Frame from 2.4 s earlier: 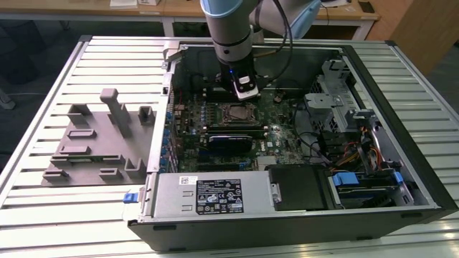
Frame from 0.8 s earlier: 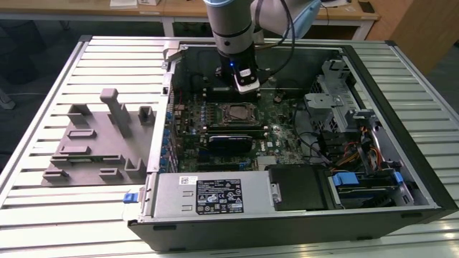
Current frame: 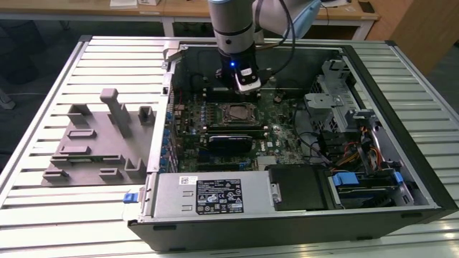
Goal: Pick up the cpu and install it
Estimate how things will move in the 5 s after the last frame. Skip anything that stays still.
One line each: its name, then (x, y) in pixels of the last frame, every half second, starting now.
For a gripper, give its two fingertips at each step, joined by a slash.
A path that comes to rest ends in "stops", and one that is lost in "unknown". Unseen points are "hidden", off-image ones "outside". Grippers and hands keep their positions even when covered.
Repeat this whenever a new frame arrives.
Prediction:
gripper: (245, 99)/(245, 99) (244, 102)/(244, 102) (243, 105)/(243, 105) (242, 108)/(242, 108) (241, 111)/(241, 111) (240, 111)/(240, 111) (240, 110)/(240, 110) (241, 107)/(240, 107) stops

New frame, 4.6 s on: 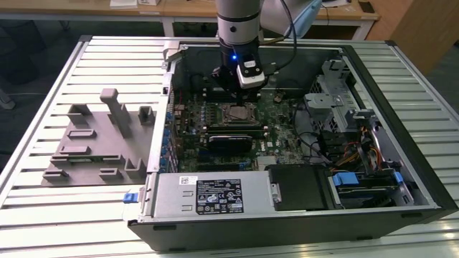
gripper: (241, 104)/(241, 104) (241, 104)/(241, 104) (241, 105)/(241, 105) (241, 107)/(241, 107) (242, 109)/(241, 109) (242, 111)/(242, 111) (242, 113)/(242, 113) (242, 115)/(242, 115) stops

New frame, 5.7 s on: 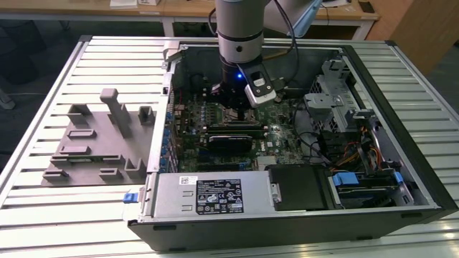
gripper: (241, 118)/(241, 118) (241, 118)/(241, 118) (240, 119)/(240, 119) (239, 119)/(239, 119) (237, 120)/(237, 120) (235, 121)/(235, 121) (234, 121)/(234, 121) stops

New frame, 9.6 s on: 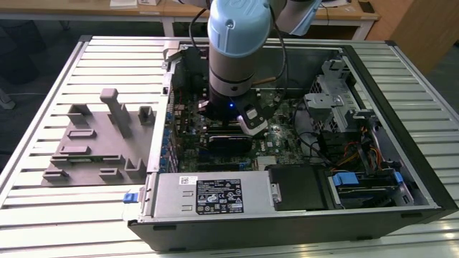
gripper: (225, 124)/(225, 124) (224, 123)/(224, 123) (222, 124)/(222, 124) (220, 121)/(220, 121) (220, 121)/(220, 121) (220, 121)/(220, 121) (220, 120)/(220, 120) (220, 117)/(220, 117) stops

